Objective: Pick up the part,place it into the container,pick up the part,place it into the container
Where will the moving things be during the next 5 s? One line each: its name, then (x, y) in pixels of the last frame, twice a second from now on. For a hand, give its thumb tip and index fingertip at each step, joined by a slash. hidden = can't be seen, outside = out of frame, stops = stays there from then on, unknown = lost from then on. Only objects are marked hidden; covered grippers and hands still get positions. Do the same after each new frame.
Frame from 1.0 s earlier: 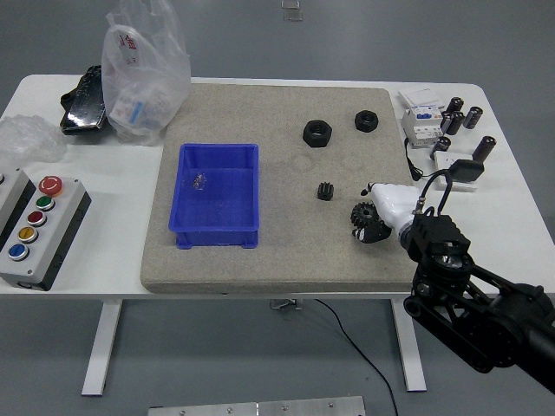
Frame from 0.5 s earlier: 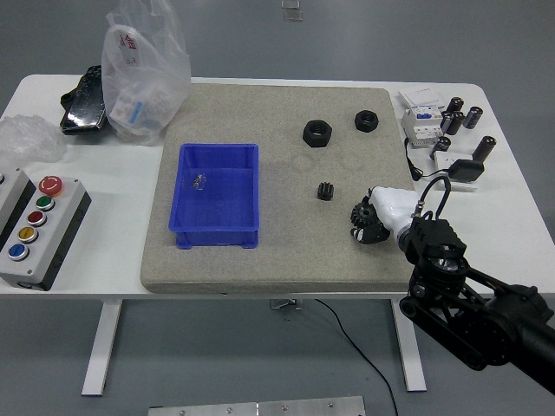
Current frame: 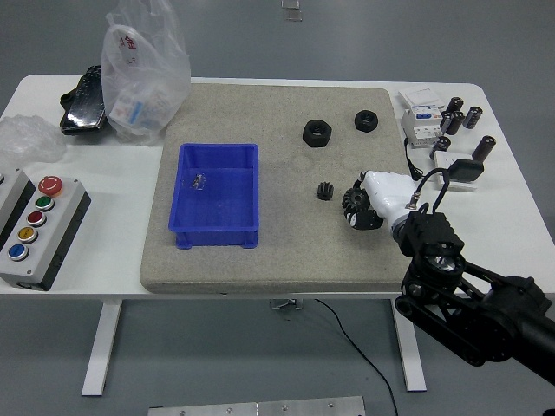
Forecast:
large black gear: (356, 201) (260, 178) (226, 206) (219, 234) (197, 234) (189, 234) stops
small black gear: (325, 192) hidden (325, 192) (325, 192) (325, 192) (325, 192) (325, 192) (318, 177) (241, 184) (213, 212) (219, 232)
white and black robot hand: (349, 214)/(356, 185) (255, 193)/(256, 161) (227, 212)/(221, 181) (236, 206)/(232, 178) (276, 189)/(278, 159) (310, 194)/(318, 162) (325, 201)/(329, 180) (320, 187)/(319, 168) (247, 194)/(239, 173) (219, 213)/(203, 191) (226, 203)/(213, 173)

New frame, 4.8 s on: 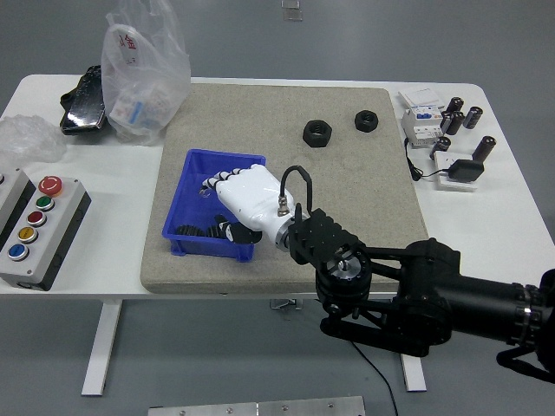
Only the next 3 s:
white and black robot hand: (218, 218)/(202, 191) (238, 181)/(230, 146) (348, 146)/(342, 125) (433, 128)/(427, 114) (455, 127)/(448, 109) (467, 122)/(459, 103) (470, 115)/(461, 102)

